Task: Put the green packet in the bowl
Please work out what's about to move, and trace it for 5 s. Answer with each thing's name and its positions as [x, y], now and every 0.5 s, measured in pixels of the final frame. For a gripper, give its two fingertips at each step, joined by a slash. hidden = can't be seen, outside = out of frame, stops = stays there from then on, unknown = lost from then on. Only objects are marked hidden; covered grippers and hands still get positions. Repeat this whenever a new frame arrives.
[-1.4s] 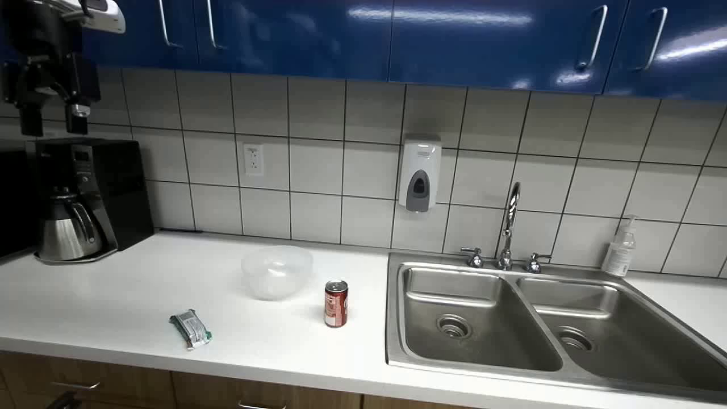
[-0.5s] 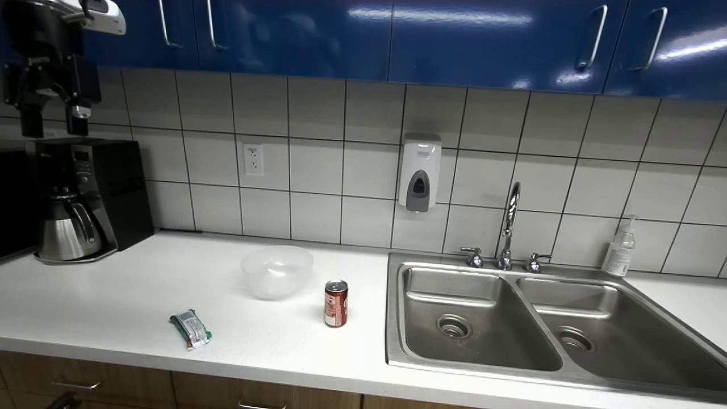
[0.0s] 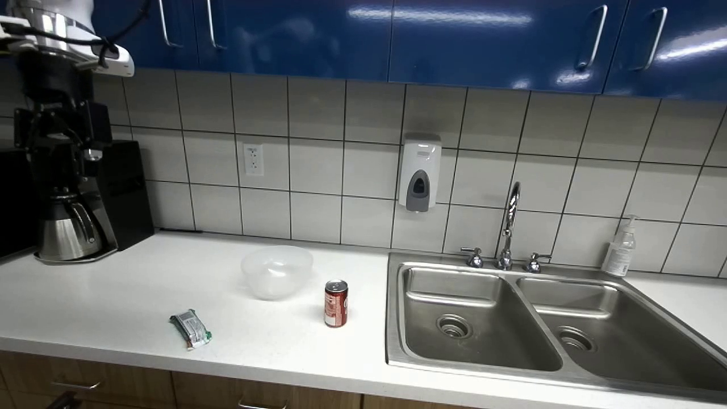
gripper: [93, 177]/[47, 179] [132, 211]/[80, 216] [174, 243]/[122, 249] [196, 263]/[147, 269] [207, 275]/[161, 281] [213, 292]/[169, 299] [214, 310]/[170, 320] [213, 315]/[169, 326] [213, 315]/[169, 327] [213, 314]/[171, 328] [211, 316]/[172, 332]

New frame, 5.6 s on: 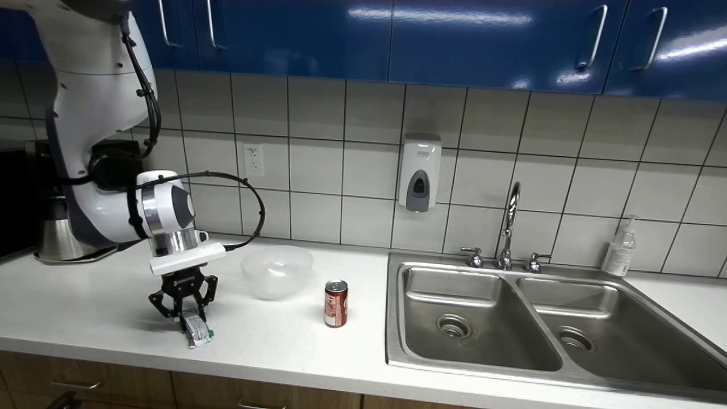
green and white packet: [195, 328] [194, 323] [196, 295] [215, 268] [247, 250] [264, 247] [270, 253] [273, 263] [275, 273] stops
gripper: [203, 322]/[186, 329] [201, 317]/[184, 324] [198, 289]/[181, 296] [220, 262]/[203, 268] [256, 245]/[241, 250] [268, 239]/[254, 244] [285, 243]/[272, 248] [297, 252]/[285, 256] [306, 249]/[279, 258] [286, 246]/[256, 254] [270, 250]/[235, 257]

